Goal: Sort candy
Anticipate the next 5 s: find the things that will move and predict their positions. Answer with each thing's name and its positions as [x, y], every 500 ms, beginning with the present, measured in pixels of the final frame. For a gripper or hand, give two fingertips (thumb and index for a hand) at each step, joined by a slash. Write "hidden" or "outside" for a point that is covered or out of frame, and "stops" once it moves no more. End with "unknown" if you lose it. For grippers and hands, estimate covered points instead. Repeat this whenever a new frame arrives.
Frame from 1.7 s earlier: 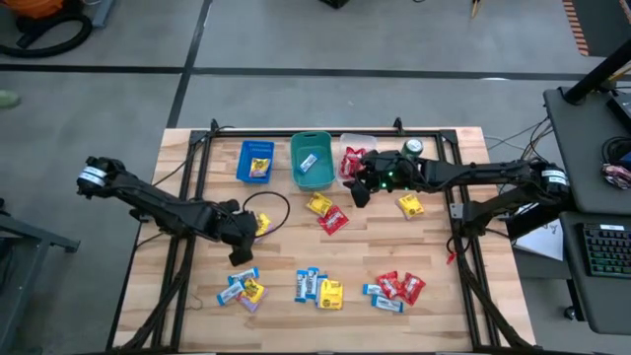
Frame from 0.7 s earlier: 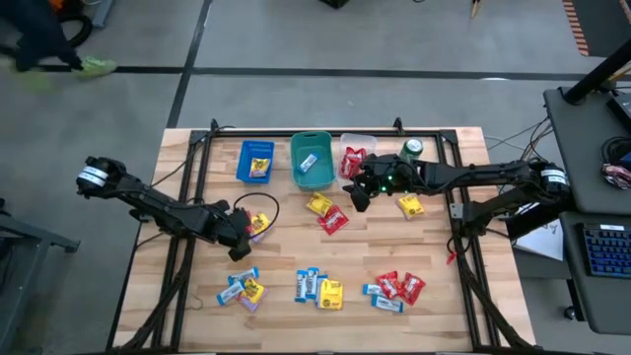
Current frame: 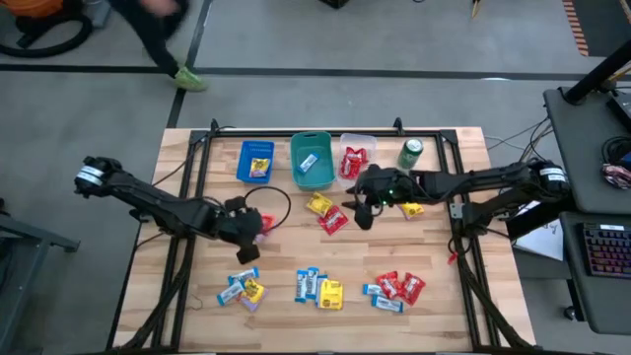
red candy packet: [264, 224] [289, 228] [314, 232] [321, 234] [322, 235] [322, 237] [320, 226] [334, 196] [348, 166] stops
hand on the right: [175, 8]/[170, 14] [266, 22]/[260, 28] [357, 36]/[351, 43] [476, 47]/[468, 54] [552, 67]/[542, 73] outside outside outside outside outside outside
robot's left gripper: [261, 230]/[261, 230] [297, 236]/[297, 236] [313, 240]/[313, 240] [317, 242]/[317, 242] [317, 241]/[317, 241] [317, 241]/[317, 241] [308, 226]/[309, 232] [290, 213]/[292, 221] [291, 215]/[293, 223] [287, 216]/[289, 223] [271, 218]/[276, 226]
robot's right gripper: [342, 204]/[345, 194] [335, 229]/[334, 215] [325, 237]/[323, 223] [323, 242]/[321, 228] [323, 240]/[321, 231] [323, 236]/[323, 235] [326, 219]/[326, 219] [358, 157]/[358, 157] [352, 168]/[352, 168] [352, 162]/[358, 157] [346, 175]/[351, 168]

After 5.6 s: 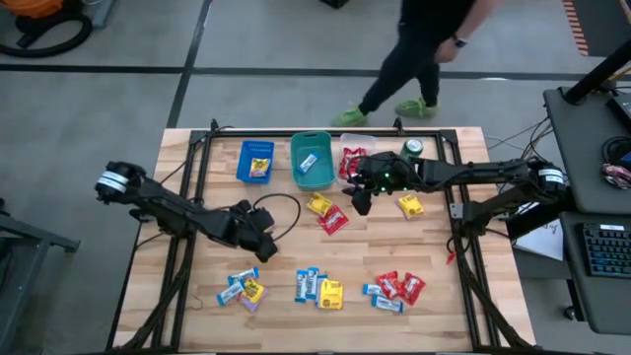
yellow candy packet: [258, 227] hidden hidden [270, 216] [266, 190] [262, 165] hidden [254, 159] hidden [254, 159] [254, 159]
hand on the left: [435, 57]/[439, 62] [367, 63]/[372, 68] [343, 53]/[347, 58] [298, 33]/[303, 38] [316, 45]/[325, 51] [335, 57]/[348, 64] [305, 35]/[309, 40] [299, 40]/[303, 44] [283, 47]/[288, 52] outside [170, 42]/[168, 47]
hand on the right: outside outside outside outside outside outside [235, 5]/[233, 9] outside outside [212, 21]/[206, 26] outside
robot's left gripper: [265, 221]/[271, 231] [263, 227]/[266, 232] [266, 229]/[266, 229] [277, 228]/[277, 228] [280, 210]/[280, 211] [264, 158]/[264, 158] [259, 151]/[259, 151] [256, 149]/[259, 151] [261, 151]/[267, 156] [285, 197]/[287, 203] [298, 238]/[298, 243]
robot's right gripper: [343, 190]/[347, 182] [343, 191]/[347, 183] [344, 203]/[346, 194] [345, 218]/[347, 210] [345, 221]/[347, 214] [345, 219]/[346, 213] [345, 219]/[347, 212] [345, 219]/[347, 212] [345, 219]/[348, 211] [347, 217]/[350, 212] [337, 230]/[338, 223]

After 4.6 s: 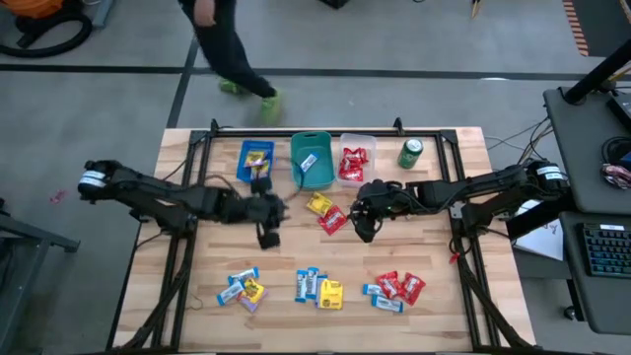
red candy packet: [332, 220] [332, 220] [332, 220] [332, 220] [330, 224] [328, 237] [327, 248] [327, 248] [327, 248] [327, 245] [331, 223]
hand on the left: outside [170, 42]/[168, 47] [23, 41]/[16, 45] outside [16, 45]/[12, 51] outside outside outside outside outside [50, 72]/[51, 78]
robot's left gripper: [289, 209]/[290, 216] [299, 239]/[298, 244] [300, 236]/[301, 241] [309, 237]/[309, 242] [310, 232]/[311, 237] [314, 237]/[314, 242] [319, 244]/[320, 249] [316, 245]/[317, 249] [316, 245]/[317, 249] [316, 244]/[317, 249] [303, 234]/[304, 239]
robot's right gripper: [347, 217]/[349, 210] [333, 228]/[334, 221] [334, 221]/[334, 219] [335, 229]/[335, 229] [332, 245]/[332, 245] [335, 241]/[335, 241] [342, 248]/[345, 245] [334, 249]/[340, 242] [325, 252]/[329, 246] [327, 248]/[327, 247] [331, 219]/[331, 219]

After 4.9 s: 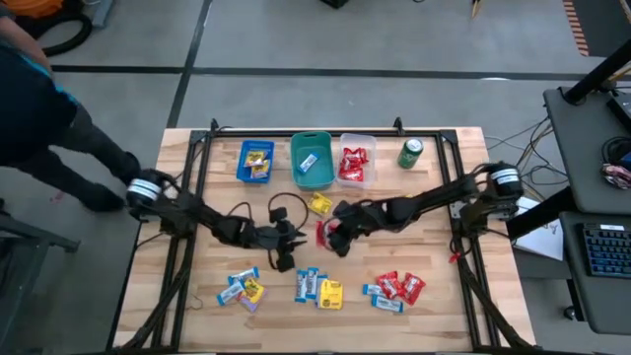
red candy packet: [326, 235] [350, 174] [357, 152] [354, 155] stops
blue candy bar: [243, 276] [243, 276] [243, 276] [243, 276] [243, 276] [243, 276] [243, 276] hidden [256, 248] [278, 221] [297, 172]
small pink wrapper: [57, 197] [56, 197] [55, 185] [54, 165] hidden hidden hidden hidden hidden hidden hidden
hand on the right: outside [54, 192]/[49, 197] [54, 181]/[50, 186] [53, 162]/[52, 168] outside outside outside outside [138, 37]/[133, 49] [101, 57]/[98, 66] outside
robot's left gripper: [306, 237]/[307, 241] [293, 222]/[294, 227] [292, 217]/[293, 222] [290, 220]/[291, 225] [262, 249]/[263, 253] [245, 266]/[246, 275] [238, 259]/[240, 267] [239, 260]/[239, 260] [248, 250]/[248, 250] [278, 222]/[278, 222] [299, 164]/[299, 164]
robot's right gripper: [329, 232]/[329, 232] [356, 161]/[356, 161] [360, 151]/[361, 150] [357, 151]/[366, 147] [353, 177]/[358, 170] [349, 192]/[354, 185] [349, 192]/[354, 185] [350, 193]/[354, 185] [350, 198]/[354, 190] stops

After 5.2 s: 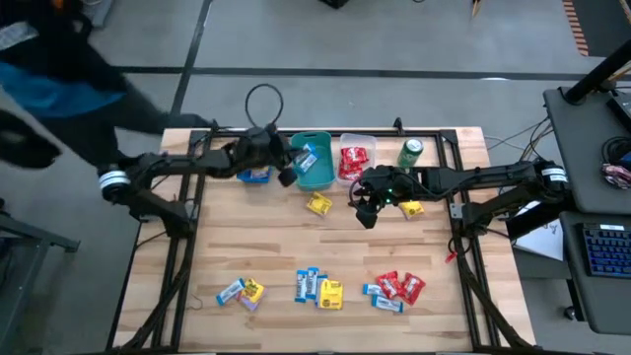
blue candy bar: [302, 152] [311, 147] [318, 154] [322, 161] stops
yellow candy packet: [410, 206] [410, 206] [410, 206] [410, 206] [410, 206] [410, 206] hidden hidden hidden hidden [336, 248]
robot's left gripper: [303, 151]/[303, 151] [310, 146]/[310, 146] [307, 145]/[309, 148] [305, 188]/[305, 192] [287, 222]/[287, 225] [292, 223]/[292, 226] [293, 222]/[293, 226] [293, 222]/[293, 226] [294, 221]/[294, 225] [302, 223]/[301, 227] [318, 236]/[314, 250]
robot's right gripper: [349, 203]/[353, 195] [350, 202]/[354, 194] [350, 203]/[354, 194] [347, 211]/[350, 202] [360, 236]/[365, 230] [394, 224]/[403, 220] [400, 212]/[409, 207] [407, 211]/[408, 210] [388, 211]/[388, 211] [350, 228]/[350, 228] [343, 252]/[343, 252]

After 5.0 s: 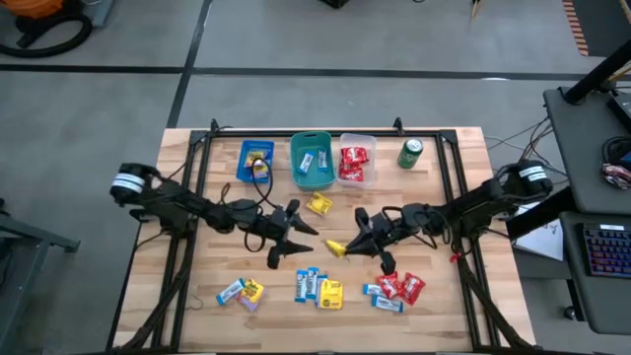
yellow candy packet: [336, 248] [329, 255] [318, 245] [299, 209] [280, 173] [267, 152] [264, 154] stops
robot's left gripper: [318, 236]/[314, 250] [324, 246]/[315, 261] [324, 252]/[322, 256] [318, 241]/[318, 241] [301, 191]/[301, 191] [254, 151]/[254, 151] [257, 153]/[257, 153] [254, 146]/[258, 148] [245, 142]/[251, 145] [271, 178]/[273, 185] [273, 199]/[276, 208]
robot's right gripper: [343, 252]/[343, 252] [332, 262]/[332, 262] [330, 258]/[330, 258] [331, 244]/[330, 240] [338, 224]/[340, 214] [335, 229]/[338, 219] [335, 229]/[338, 220] [335, 229]/[338, 220] [338, 233]/[340, 225] [359, 255]/[363, 248] [383, 290]/[383, 281]

